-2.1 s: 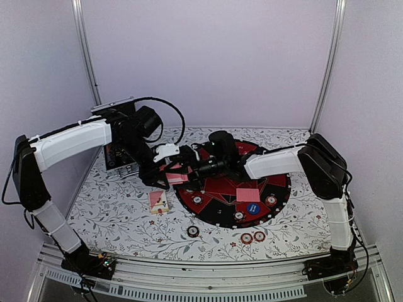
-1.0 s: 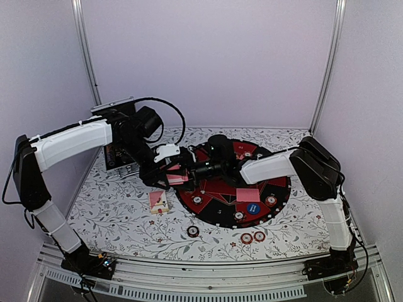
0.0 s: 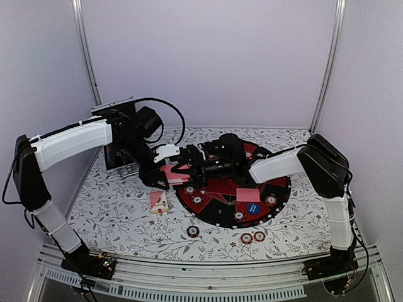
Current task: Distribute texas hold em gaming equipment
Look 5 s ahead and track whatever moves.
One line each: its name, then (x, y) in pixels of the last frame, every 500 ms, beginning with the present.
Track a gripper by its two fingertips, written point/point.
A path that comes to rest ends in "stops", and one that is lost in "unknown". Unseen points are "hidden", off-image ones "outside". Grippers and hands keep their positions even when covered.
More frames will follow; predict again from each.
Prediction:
red-backed playing card: (178, 172) (185, 171) (188, 173) (195, 168) (200, 161) (199, 158) (198, 164) (198, 165) (207, 165) (201, 164) (201, 166)
robot's right gripper: (173, 171)/(177, 181) (180, 170)/(183, 177) (185, 173)/(186, 177) (196, 167)/(196, 168) (202, 161)/(202, 161) (198, 158)/(198, 158) (199, 162)/(200, 164) (198, 158)/(204, 164) (204, 160)/(213, 167) (197, 158)/(208, 164) (205, 165)/(218, 170)

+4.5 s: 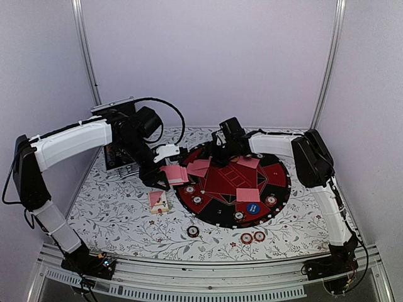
robot's right gripper: (197, 158)/(208, 164) (205, 165)/(218, 170) (204, 166)/(216, 171) (200, 164)/(210, 170) (198, 164)/(208, 171) (203, 161)/(213, 170) (183, 172)/(192, 183) (175, 166)/(183, 178) (161, 172)/(170, 184) (163, 173)/(170, 186) (170, 171)/(175, 181)

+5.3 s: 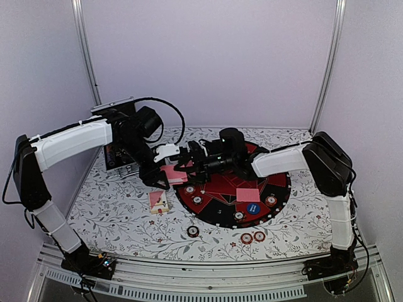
red-backed playing card: (174, 172) (175, 172) (176, 172) (176, 171) (176, 170) (176, 170) (176, 170) (177, 170) (185, 168) (199, 162) (225, 152)
robot's right gripper: (176, 169)/(180, 178) (181, 168)/(183, 174) (186, 169)/(187, 172) (190, 169)/(190, 169) (188, 165)/(192, 175) (178, 170)/(182, 178) (184, 172)/(186, 177) (187, 172)/(188, 173) (193, 168)/(193, 168) (210, 163)/(210, 163) (235, 153)/(235, 153)

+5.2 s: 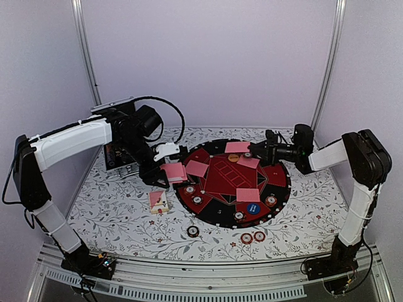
red-backed playing card: (237, 147) (249, 163) (250, 164) (250, 165) (250, 164) (249, 163) (249, 163) hidden hidden hidden hidden
robot's right gripper: (249, 148)/(249, 149) (259, 163)/(259, 163) (259, 161)/(259, 161) (259, 168)/(259, 168) (259, 165)/(259, 165) (262, 158)/(267, 167) (241, 150)/(254, 164) (199, 168)/(212, 181) (185, 174)/(197, 188) (181, 170)/(191, 186) (167, 168)/(177, 184)

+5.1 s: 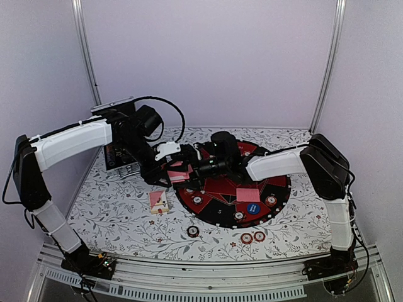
red-backed playing card: (176, 169) (176, 170) (181, 169) (189, 170) (192, 169) (199, 167) (210, 168) (221, 173) (233, 186) (223, 177) (198, 198)
red-backed playing card: hidden hidden (174, 171) (176, 171) (179, 170) (185, 170) (194, 172) (203, 178) (217, 191) (205, 183) (175, 206)
robot's right gripper: (165, 169)/(174, 185) (168, 171)/(173, 183) (176, 170)/(178, 177) (182, 170)/(183, 173) (186, 171)/(186, 171) (192, 169)/(192, 169) (210, 170)/(211, 170) (215, 173)/(215, 174) (228, 188)/(228, 188) (216, 177)/(216, 177) (196, 205)/(198, 208)

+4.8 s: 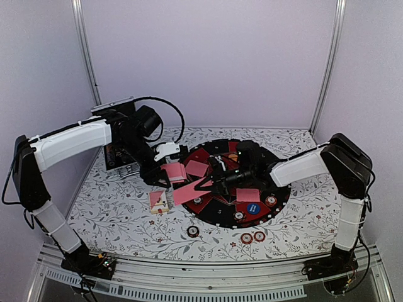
red-backed playing card: (203, 187) (192, 212) (190, 217) (212, 202) (241, 195) (246, 194) stops
red-backed playing card: (185, 194) (163, 221) (147, 226) (144, 226) stops
robot's right gripper: (196, 189)/(196, 189) (197, 207)/(201, 211) (201, 211)/(201, 211) (216, 203)/(217, 203) (252, 188)/(252, 188) (260, 189)/(260, 189) (258, 174)/(269, 181) (217, 158)/(227, 171) (173, 167)/(183, 181) (165, 169)/(174, 184) (170, 171)/(177, 184)

